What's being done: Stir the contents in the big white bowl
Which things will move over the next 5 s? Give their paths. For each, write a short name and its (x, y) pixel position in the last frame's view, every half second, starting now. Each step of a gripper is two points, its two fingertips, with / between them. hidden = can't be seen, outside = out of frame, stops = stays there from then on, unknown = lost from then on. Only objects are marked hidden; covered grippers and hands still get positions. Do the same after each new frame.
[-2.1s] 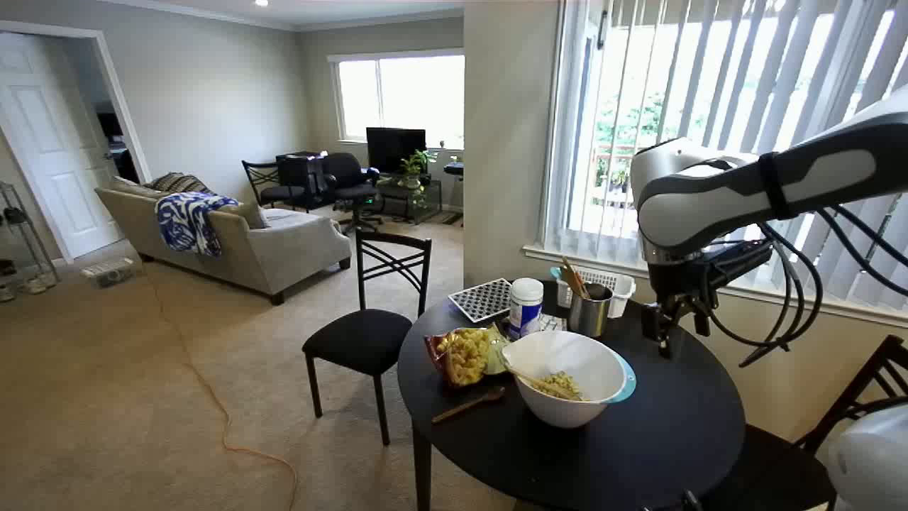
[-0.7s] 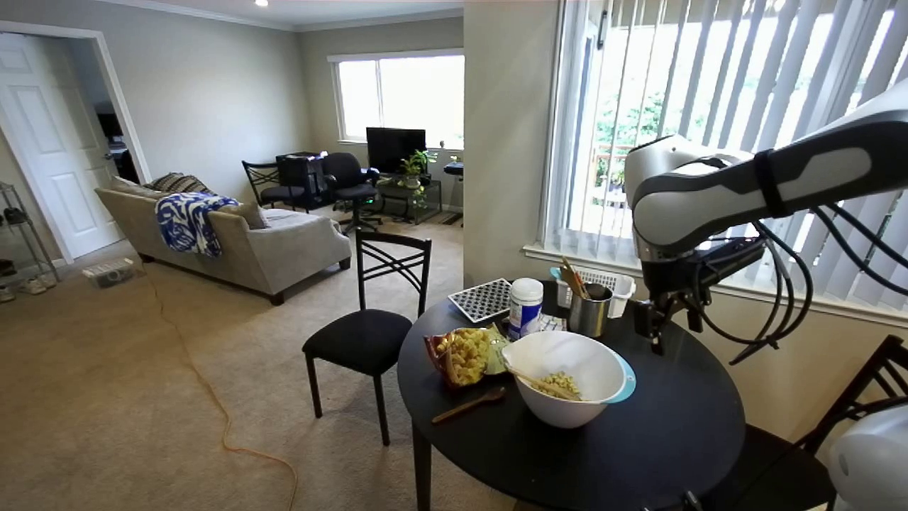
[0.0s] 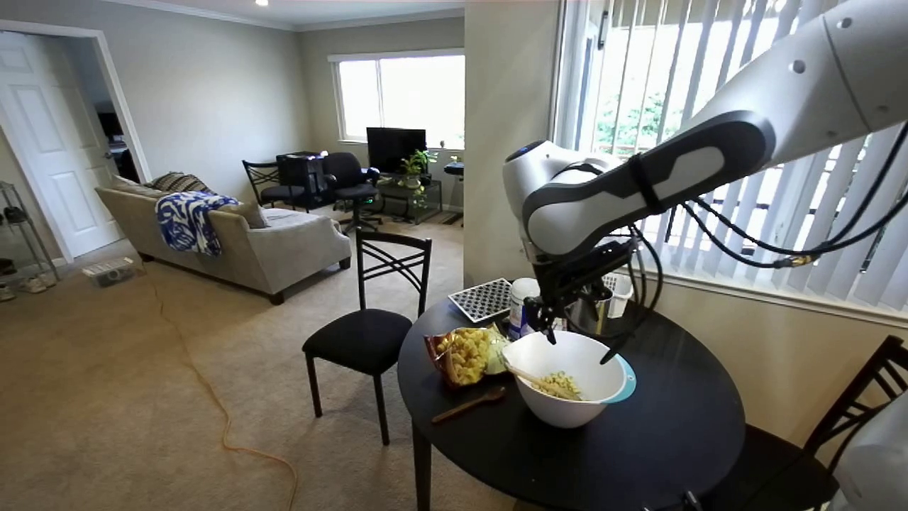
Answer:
gripper: (594, 319)/(556, 340) (549, 317)/(517, 339) (530, 323)/(500, 346) (529, 322)/(499, 345) (502, 327)/(474, 352) (499, 341)/(476, 369) (508, 347)/(487, 375) (515, 351)/(491, 375) (523, 358)/(498, 378) (525, 361)/(506, 376) (517, 367)/(510, 373)

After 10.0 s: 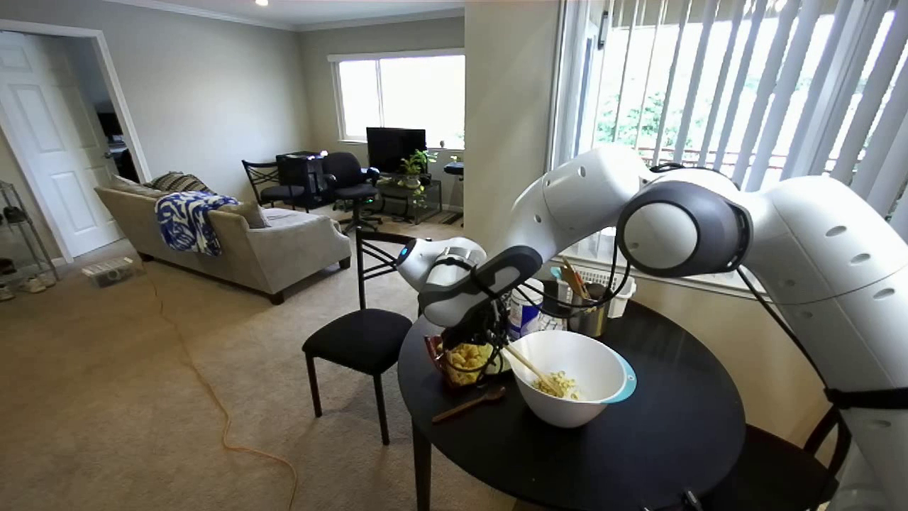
light wooden spoon: (536, 372) (529, 367) (529, 362) (539, 363) (548, 364) (566, 370) (582, 372) (580, 366) (562, 358) (548, 358) (540, 361)
gripper: (506, 342)/(503, 344) (515, 331)/(511, 332) (521, 325)/(517, 326) (528, 322)/(524, 322) (551, 327)/(547, 327) (570, 337)/(565, 336) (588, 342)/(584, 342) (581, 330)/(576, 330) (561, 316)/(556, 317) (551, 321)/(546, 321) (541, 322)/(537, 322)

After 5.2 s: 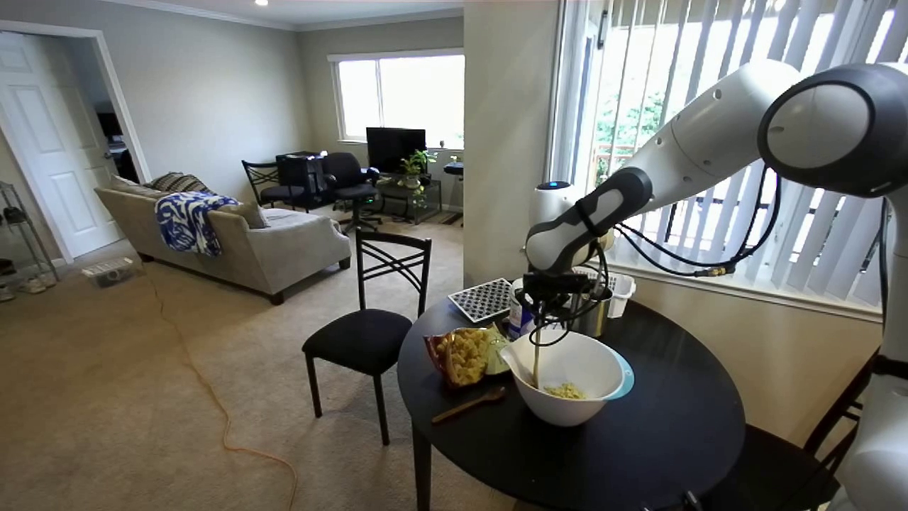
light wooden spoon: (536, 362) (546, 368) (557, 373) (572, 373) (574, 370) (550, 364) (534, 363) (542, 368) (561, 375) (572, 369) (564, 363)
gripper: (541, 322)/(537, 322) (549, 337)/(545, 337) (566, 345)/(561, 346) (578, 344)/(574, 346) (579, 341)/(575, 343) (553, 334)/(549, 335) (538, 335)/(534, 336) (547, 344)/(542, 345) (570, 354)/(566, 355) (583, 348)/(579, 350) (567, 337)/(564, 340)

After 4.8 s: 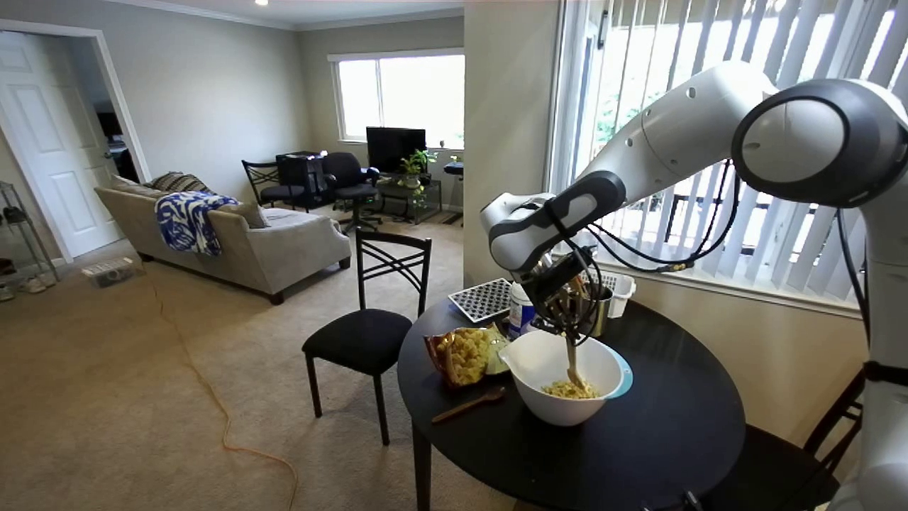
light wooden spoon: (572, 361) (553, 366) (537, 370) (546, 371) (567, 374) (572, 378) (554, 378) (539, 375) (537, 373) (541, 368) (559, 365)
gripper: (577, 338)/(574, 341) (555, 346)/(552, 349) (541, 353)/(538, 355) (552, 354)/(548, 356) (573, 363)/(569, 365) (578, 370)/(574, 373) (568, 366)/(564, 368) (547, 365)/(543, 367) (545, 364)/(541, 366) (543, 361)/(539, 363) (566, 356)/(562, 359)

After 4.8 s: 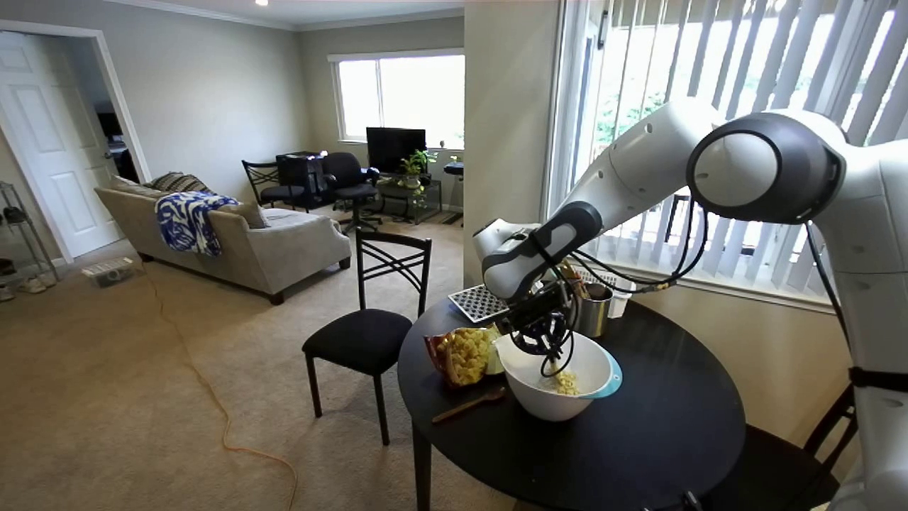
light wooden spoon: (553, 365) (568, 365) (560, 371) (544, 371) (555, 369) (573, 368) (575, 372) (569, 377) (564, 377) (552, 374) (532, 369)
gripper: (556, 357)/(552, 359) (571, 356)/(568, 359) (568, 358)/(565, 361) (552, 359)/(549, 362) (558, 358)/(555, 361) (588, 350)/(585, 353) (583, 350)/(581, 353) (582, 363)/(580, 367) (572, 366)/(569, 370) (560, 365)/(556, 367) (540, 363)/(536, 365)

